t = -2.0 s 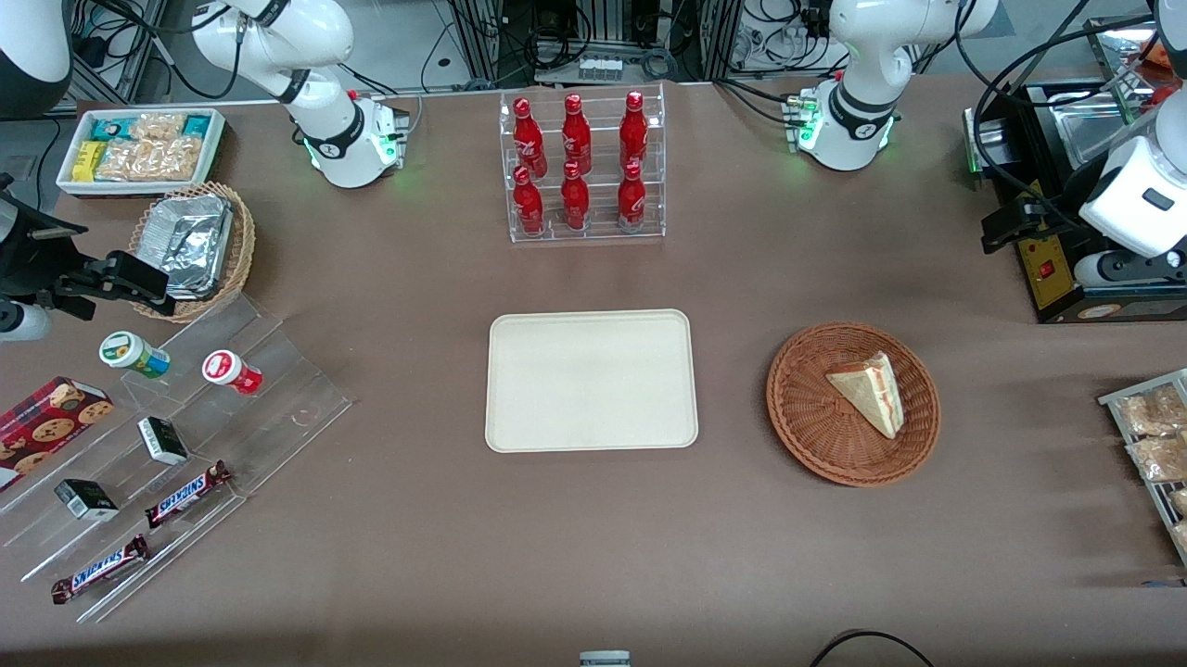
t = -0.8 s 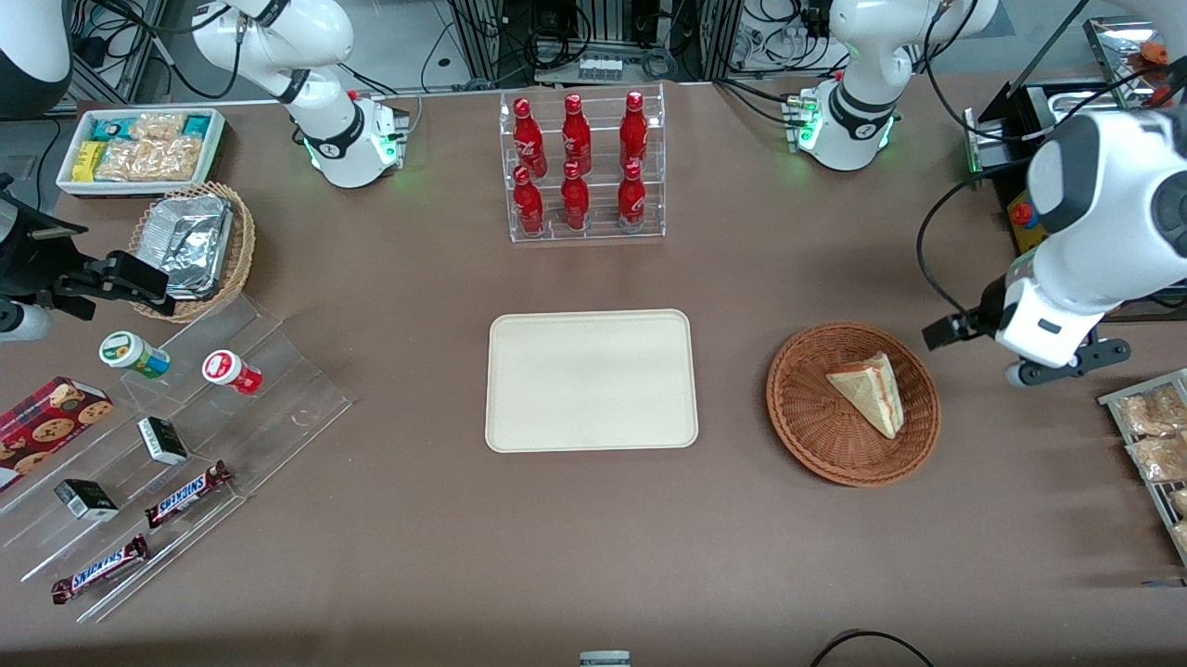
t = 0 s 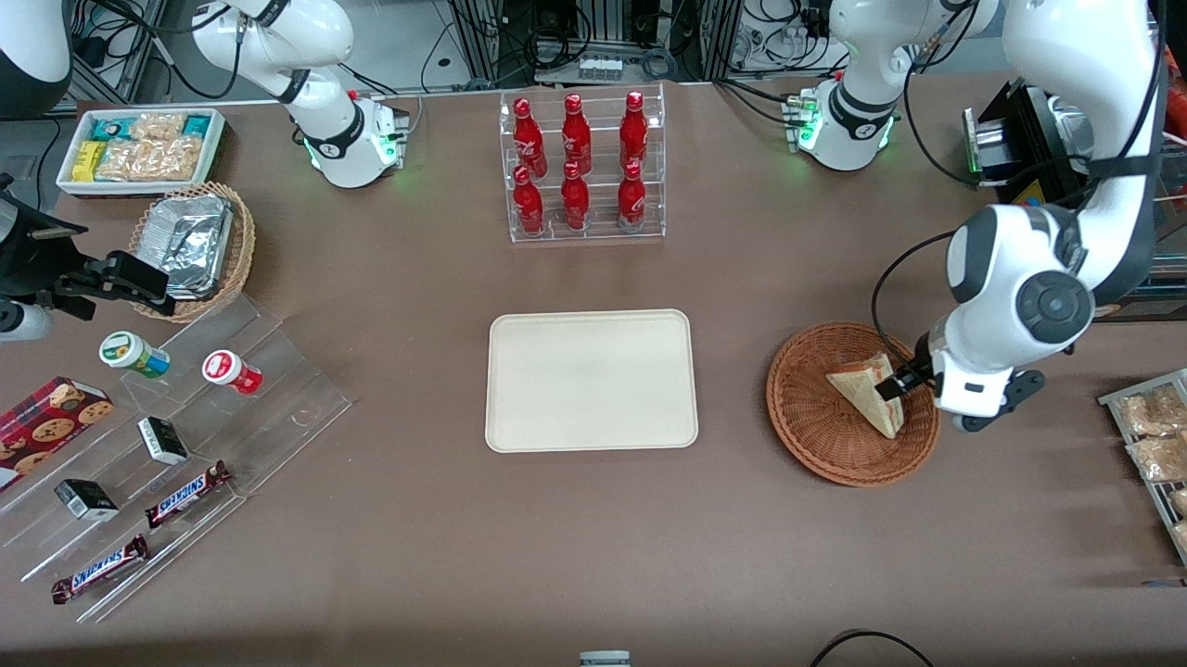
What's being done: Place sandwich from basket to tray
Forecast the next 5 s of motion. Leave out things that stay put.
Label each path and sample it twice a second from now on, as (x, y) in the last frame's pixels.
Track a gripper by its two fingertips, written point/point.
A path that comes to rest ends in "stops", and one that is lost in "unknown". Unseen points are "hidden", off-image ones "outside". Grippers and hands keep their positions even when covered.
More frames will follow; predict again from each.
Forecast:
triangular sandwich: (870, 393) (870, 393) (870, 393) (875, 393) (872, 386) (806, 384) (729, 373) (666, 365) (650, 372) (641, 370) (640, 369)
gripper: (886, 387)/(930, 357) (860, 386)/(903, 357) (862, 377)/(883, 362) (871, 375)/(882, 368) (878, 366)/(885, 361) (797, 348)/(806, 346) (715, 328)/(723, 327) (664, 329)/(672, 328) (651, 340)/(659, 340) stops

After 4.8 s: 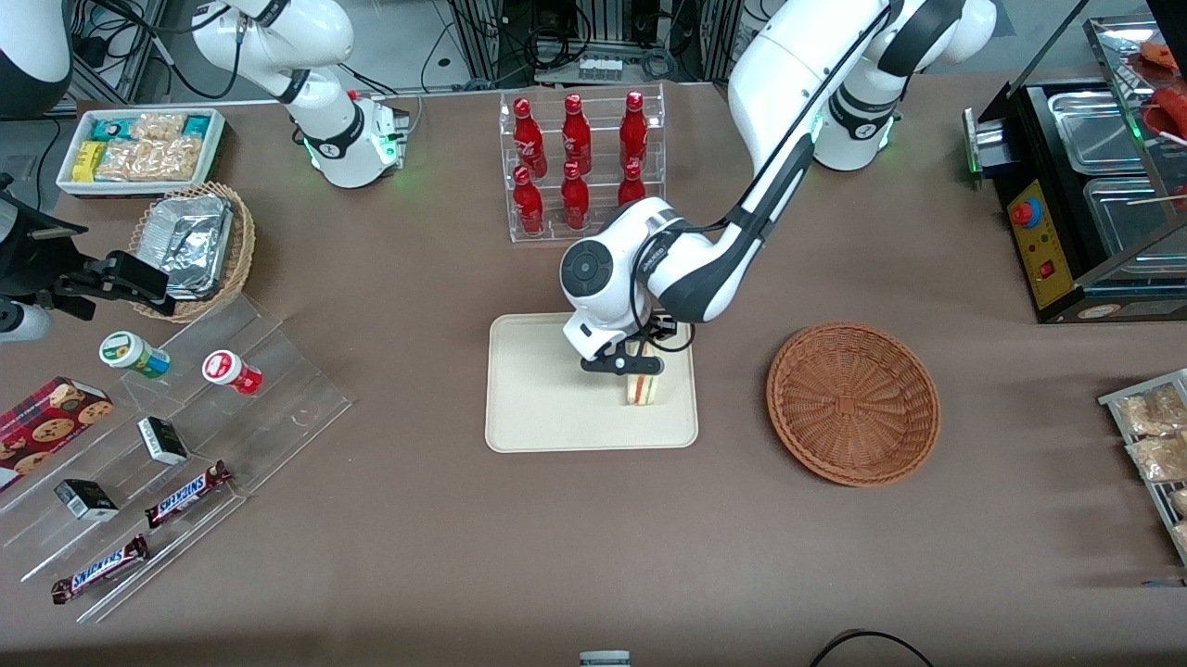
gripper: (645, 339)/(652, 339) (647, 341)/(655, 341) (641, 343)/(658, 342) (623, 345)/(670, 343) (622, 349)/(670, 344) (626, 362)/(676, 355) (655, 379)/(709, 368) (720, 398)/(778, 385) (809, 408)/(871, 387) (873, 396)/(939, 376) (907, 385)/(975, 366)

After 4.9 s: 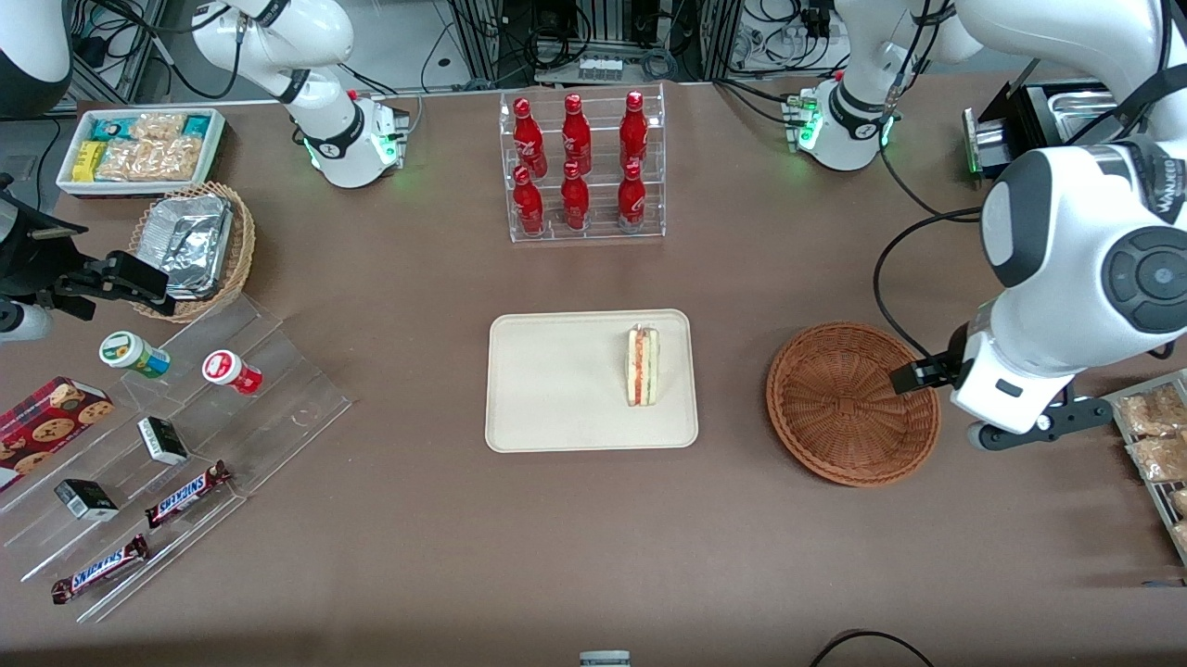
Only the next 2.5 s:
gripper: (905, 385)/(972, 366) (935, 380)/(1002, 359) (964, 367)/(1028, 346) (1005, 323)/(1072, 306) (1015, 271)/(1091, 258) (1026, 233)/(1105, 220)

